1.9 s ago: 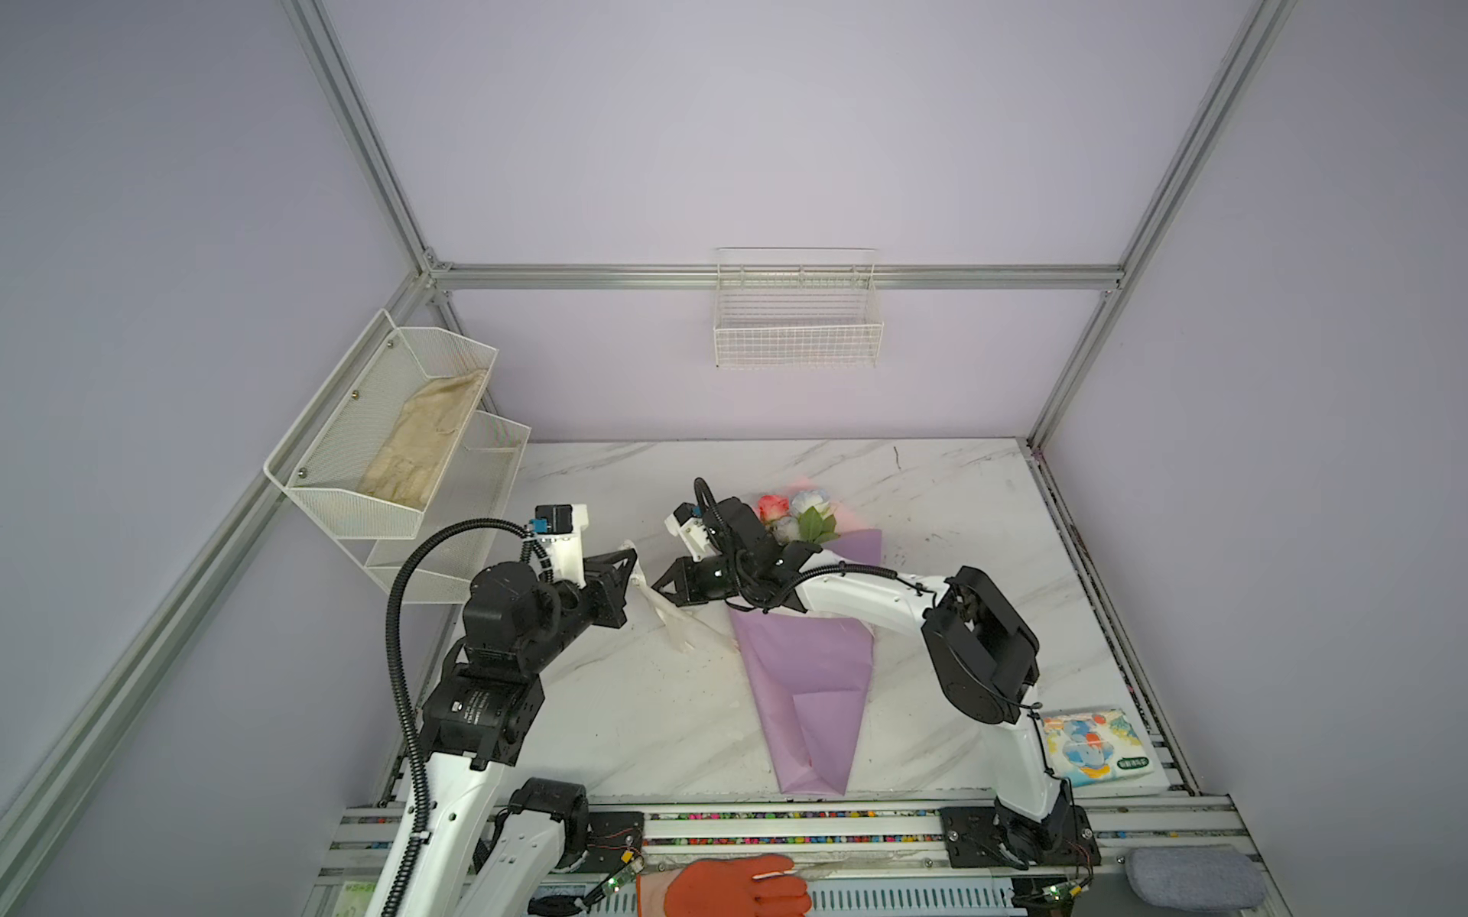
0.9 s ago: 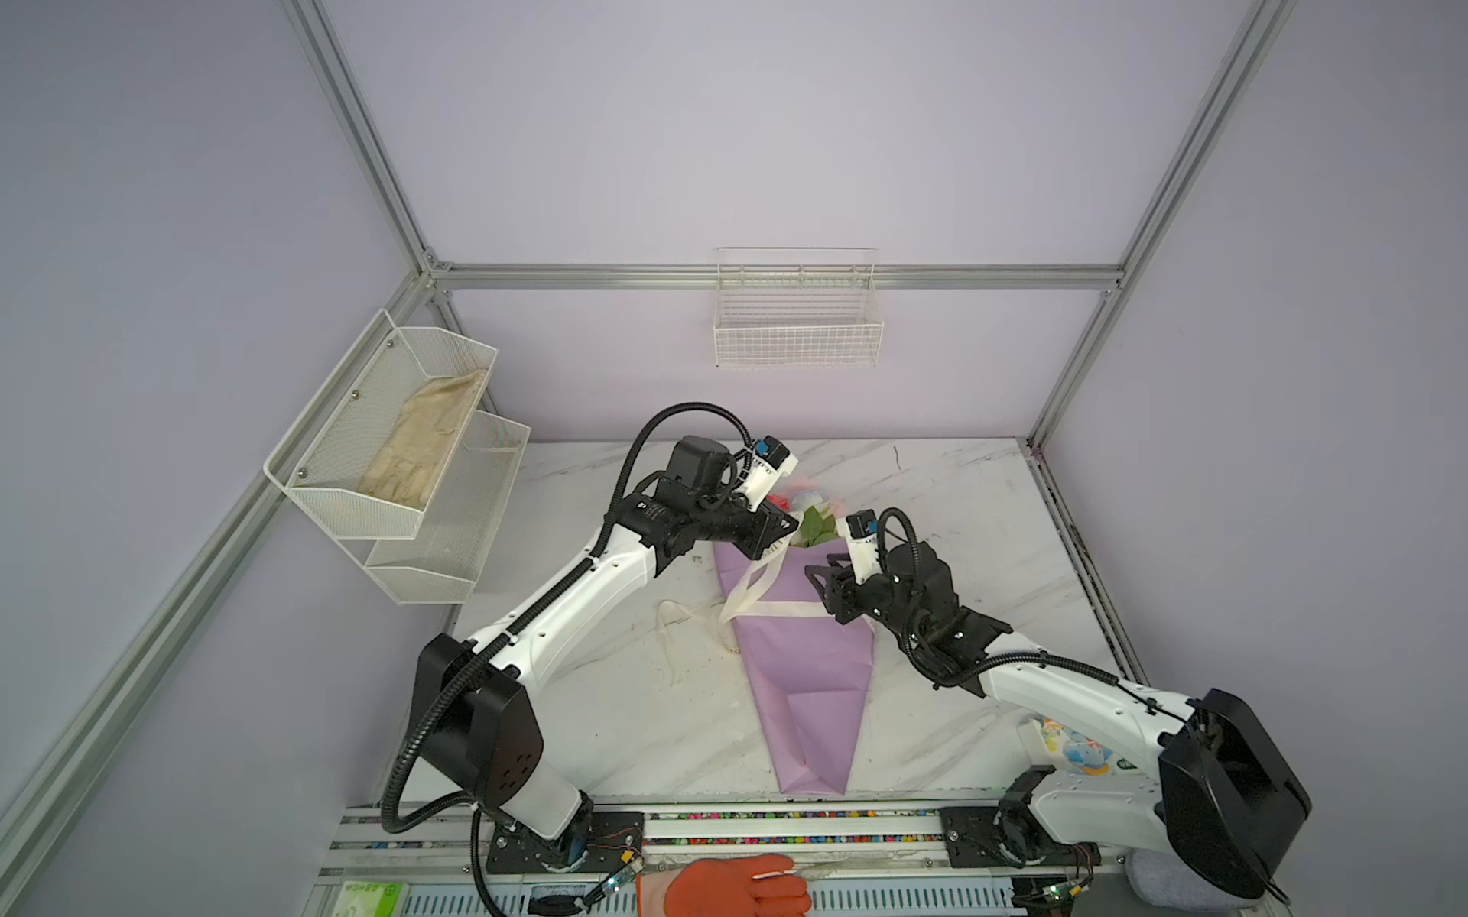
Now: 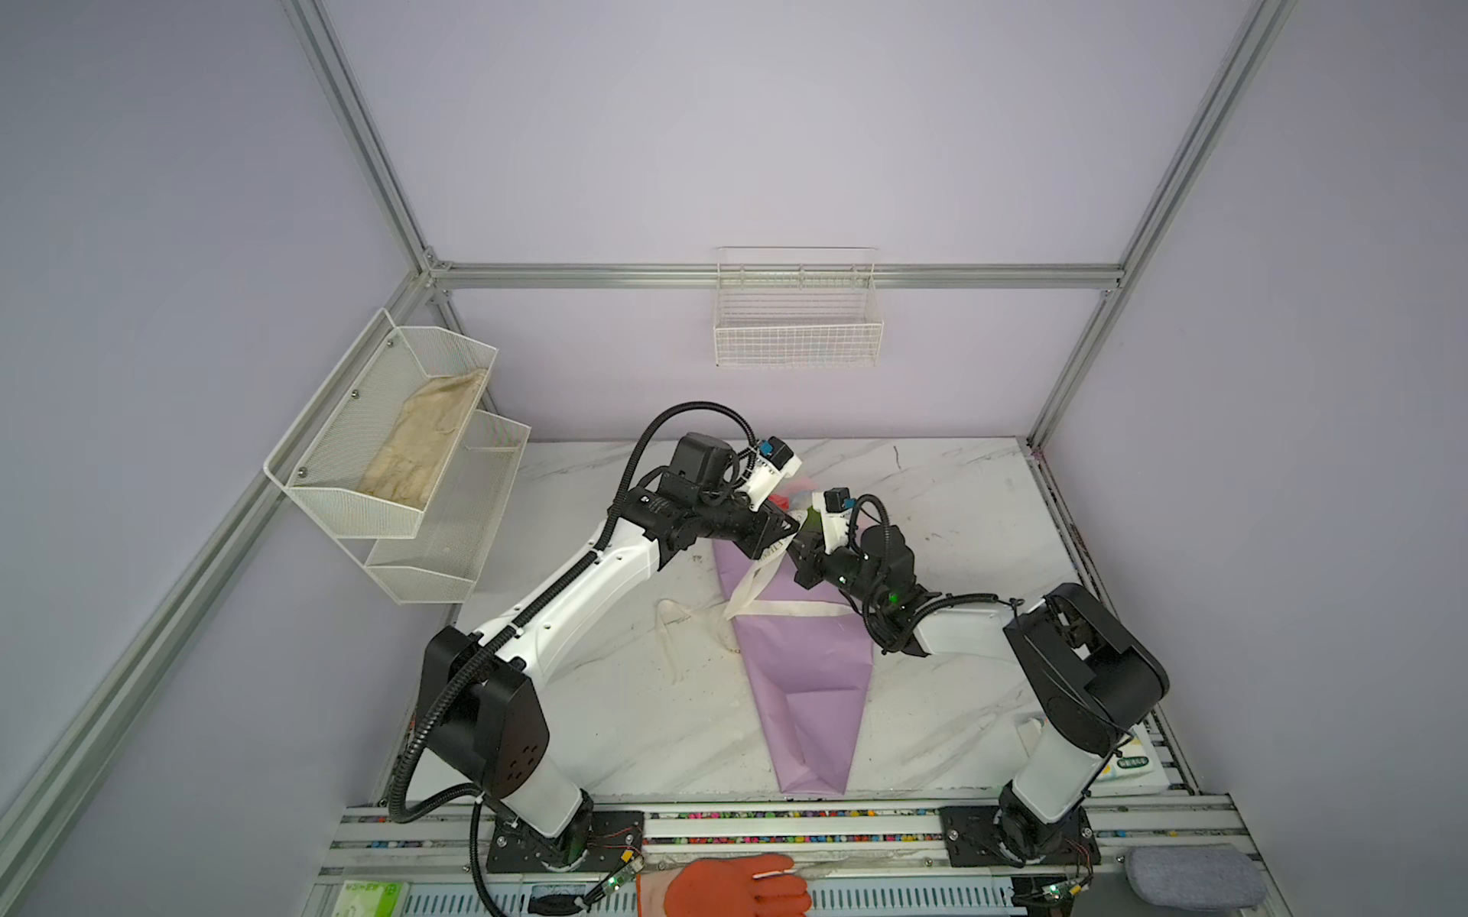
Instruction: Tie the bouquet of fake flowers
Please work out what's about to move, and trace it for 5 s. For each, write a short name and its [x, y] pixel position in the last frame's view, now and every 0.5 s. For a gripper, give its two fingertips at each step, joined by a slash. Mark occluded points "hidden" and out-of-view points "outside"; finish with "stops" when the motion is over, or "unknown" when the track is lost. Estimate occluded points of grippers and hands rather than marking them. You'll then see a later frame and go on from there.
cream ribbon: [748, 603] [770, 603] [783, 604] [791, 605] [791, 605] [799, 605] stops
robot's left gripper: [798, 527]/[798, 527] [783, 532]/[790, 536] [786, 580]/[807, 604] [777, 594]/[793, 622] [782, 601]/[788, 613] [773, 597]/[784, 623] [776, 612]/[781, 625] [780, 613]/[781, 613] [783, 597]/[784, 597] stops
robot's right gripper: [778, 534]/[779, 534] [868, 507]/[869, 507] [859, 523]/[860, 523] [853, 519]/[854, 519] [856, 518]/[857, 518] [873, 529]/[874, 529] [873, 529]/[873, 529] [869, 527]/[870, 527] [846, 520]/[847, 520] [817, 547]/[818, 547] [811, 583]/[813, 584]

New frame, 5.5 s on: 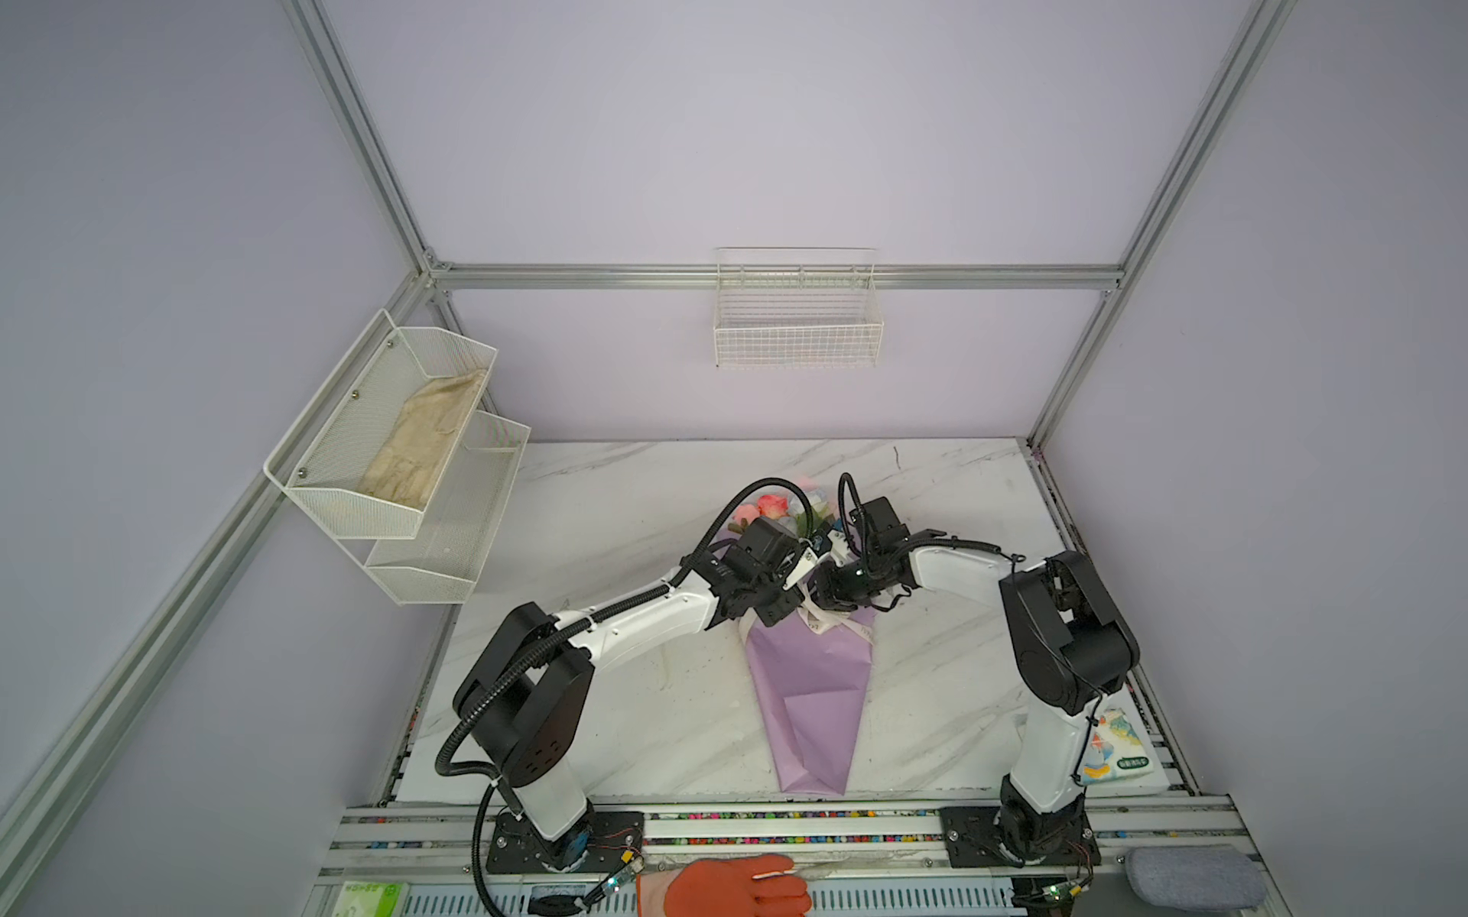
robot's right gripper: [797, 602]/[807, 604] [832, 572]/[852, 573] [810, 619]/[824, 618] [794, 613]/[811, 612] [791, 618]/[810, 610] [795, 622]/[806, 616] [801, 619]/[802, 619] [811, 667]/[811, 667] [792, 654]/[812, 654] [793, 647]/[817, 648] [774, 654]/[802, 653]

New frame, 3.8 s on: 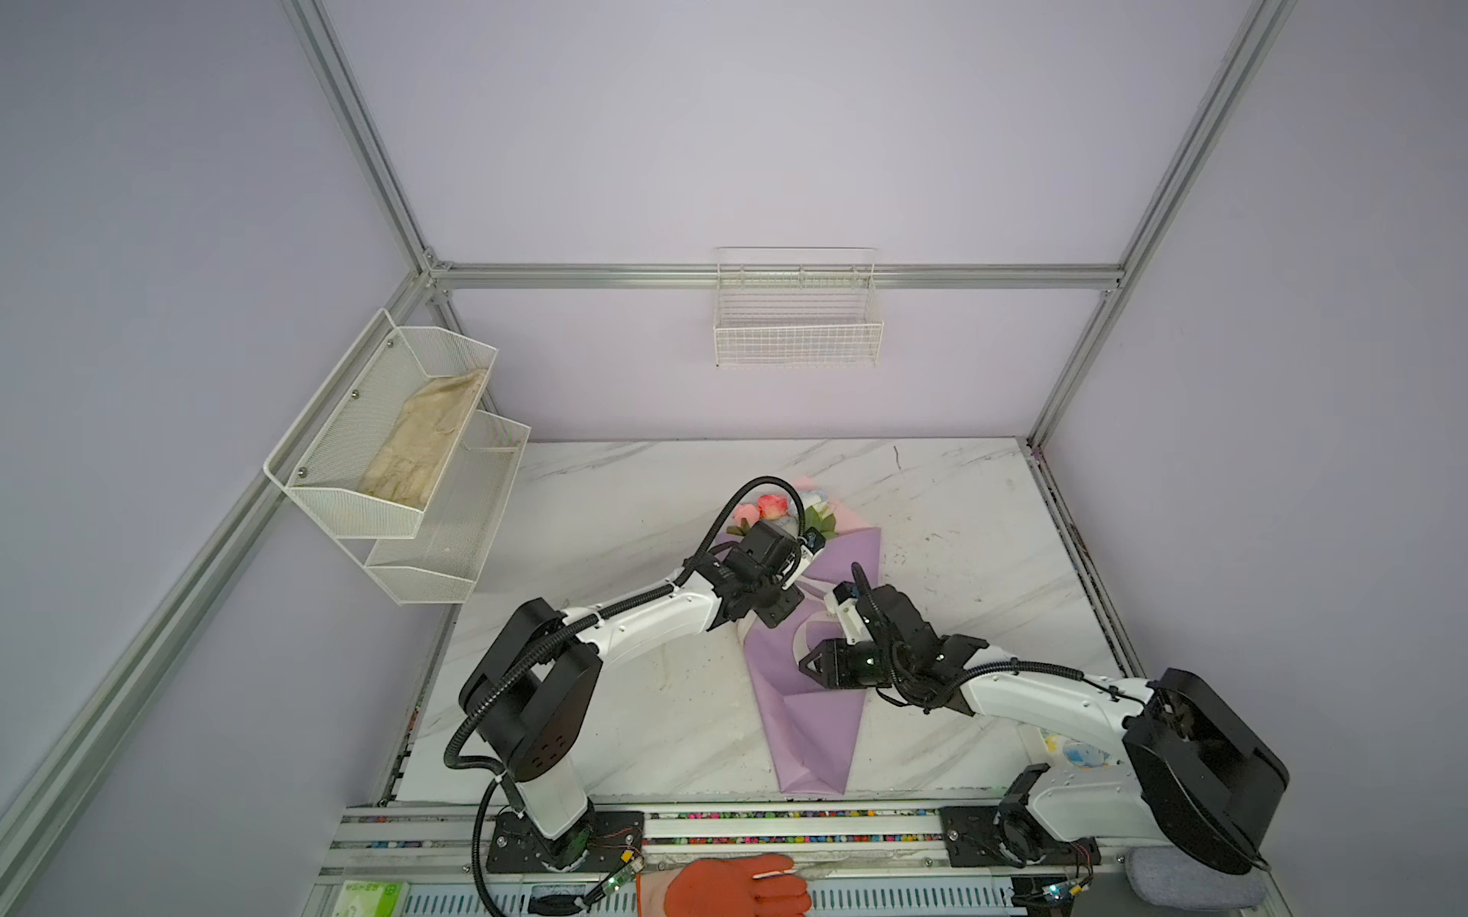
robot's left gripper: [785, 588]/[786, 589] [785, 588]/[786, 589] [785, 588]/[786, 589] [784, 590]/[785, 590] [782, 589]/[786, 593] [723, 581]/[757, 608] [684, 601]/[708, 632] [706, 594]/[721, 623] [711, 619]/[711, 620] [704, 610]/[705, 610] [669, 633]/[670, 633]
robot's right gripper: [800, 667]/[814, 667] [793, 649]/[816, 650] [782, 648]/[808, 648] [783, 663]/[797, 662] [799, 649]/[800, 649] [820, 633]/[821, 633] [811, 630]/[811, 630] [814, 626]/[815, 626] [842, 608]/[843, 609] [932, 581]/[933, 581] [1006, 575]/[1007, 576]

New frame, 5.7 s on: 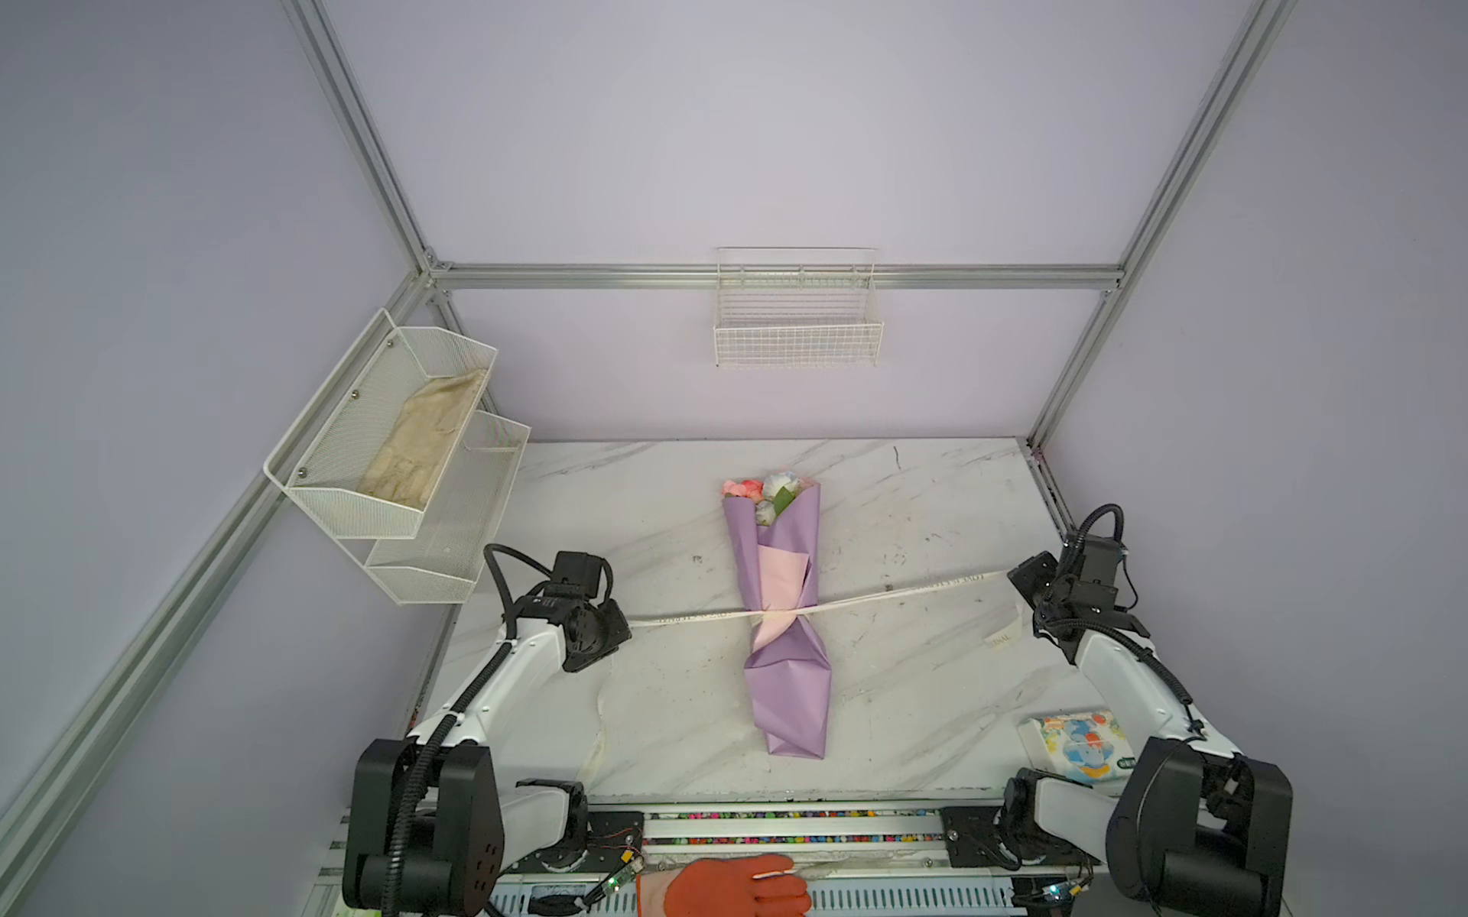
robot's left gripper: [608, 642]/[609, 641] [587, 650]/[587, 650] [585, 654]/[585, 654] [589, 636]/[622, 614] [686, 616]/[721, 632] [719, 612]/[744, 641] [737, 626]/[738, 628] [736, 630]/[736, 631] [712, 614]/[713, 615] [721, 623]/[728, 630] [686, 640]/[705, 662]
robot's right gripper: [1033, 574]/[1034, 575] [1056, 567]/[1057, 567] [1068, 566]/[1069, 567] [1021, 535]/[1039, 552] [879, 560]/[895, 577] [842, 589]/[857, 613] [856, 598]/[870, 625] [840, 613]/[843, 619] [862, 588]/[862, 589] stops

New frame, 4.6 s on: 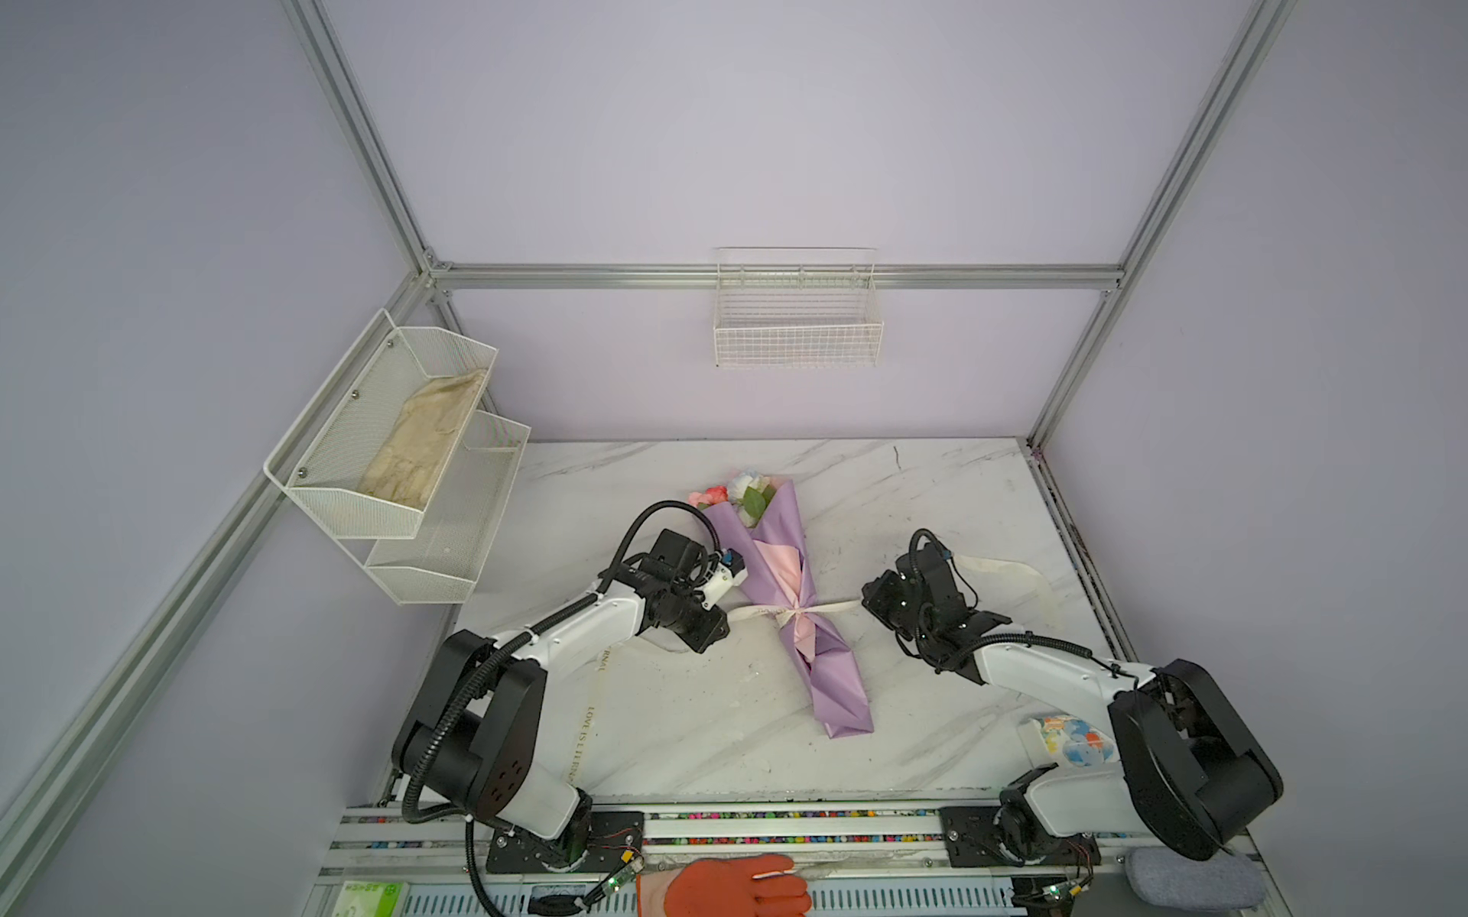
robot's left gripper: [718, 625]/[727, 634] [685, 638]/[705, 662] [706, 639]/[708, 641] [741, 597]/[741, 598] [757, 607]/[757, 607] [759, 608]/[759, 608] [758, 607]/[759, 608] [744, 606]/[761, 628] [753, 625]/[754, 626] [767, 588]/[767, 589] [779, 611]/[780, 612]
robot's right gripper: [866, 587]/[871, 591] [859, 582]/[868, 589] [866, 577]/[876, 587] [862, 563]/[876, 573] [781, 585]/[794, 597] [754, 588]/[765, 602] [752, 582]/[755, 586] [763, 584]/[763, 584] [765, 582]/[766, 583] [866, 550]/[878, 565] [926, 566]/[948, 579]

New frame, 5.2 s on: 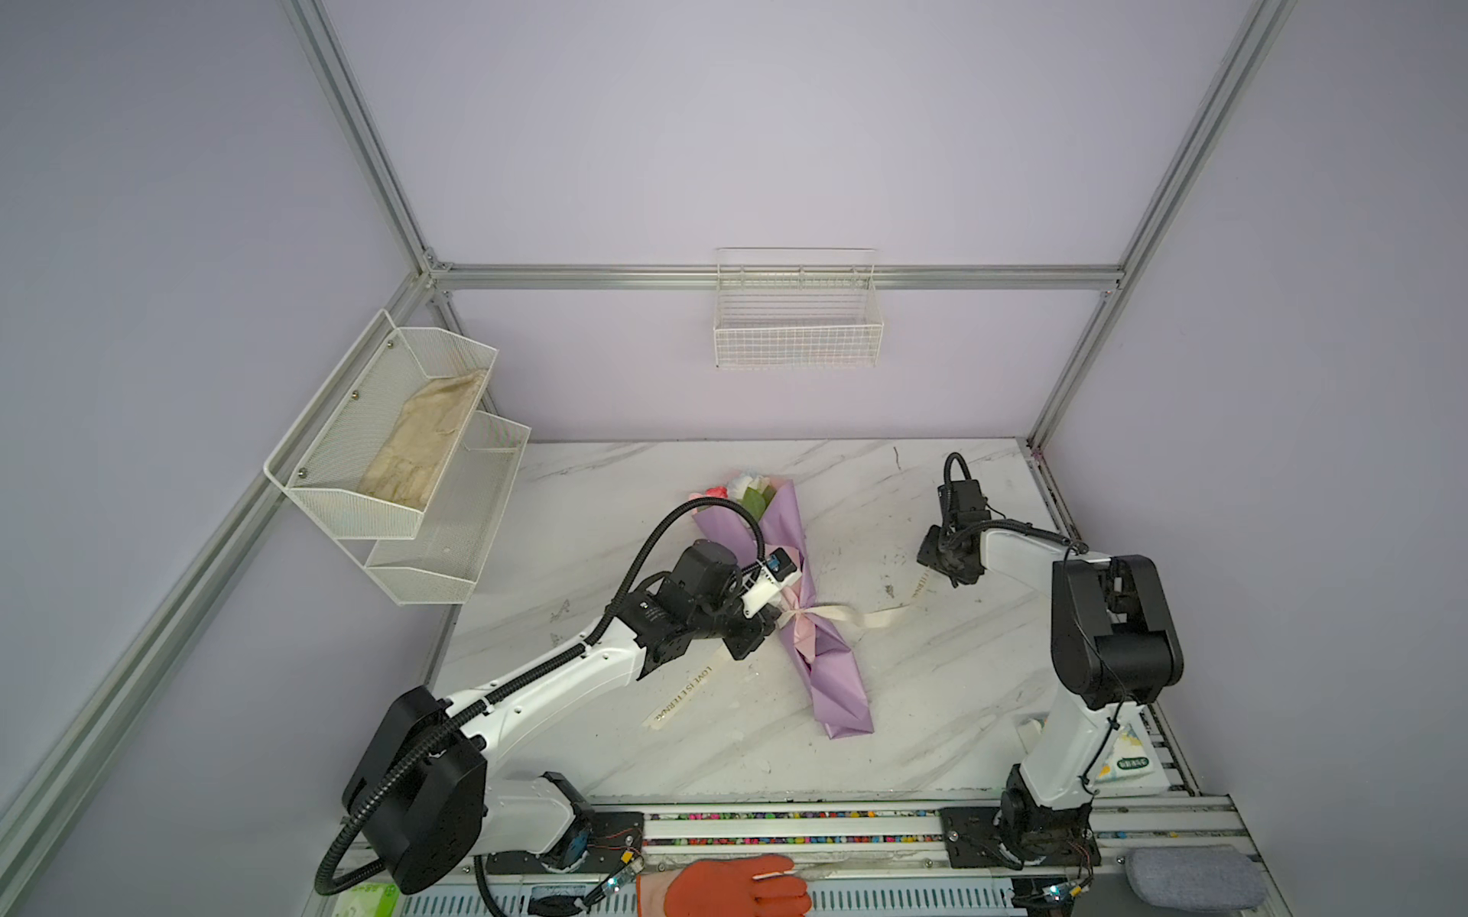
cream ribbon: [807, 614] [807, 612] [798, 606] [770, 610] [767, 612] [764, 617] [761, 619] [758, 620] stops
robot's left gripper: [778, 614]/[779, 614] [780, 615]/[780, 615] [776, 619]/[776, 620] [777, 624]/[778, 626] [780, 628]/[781, 629] [781, 638]/[782, 639] [781, 640]/[782, 642] [772, 639]/[781, 655] [709, 581]/[743, 599] [720, 573]/[748, 583] [742, 573]/[749, 577]
robot's right gripper: [929, 554]/[953, 565] [937, 547]/[940, 548] [880, 460]/[880, 460] [747, 535]/[752, 535] [792, 543]/[812, 544] [772, 595]/[787, 606] [754, 611]/[768, 619] [763, 619]/[764, 619] [775, 621]/[775, 621] stops

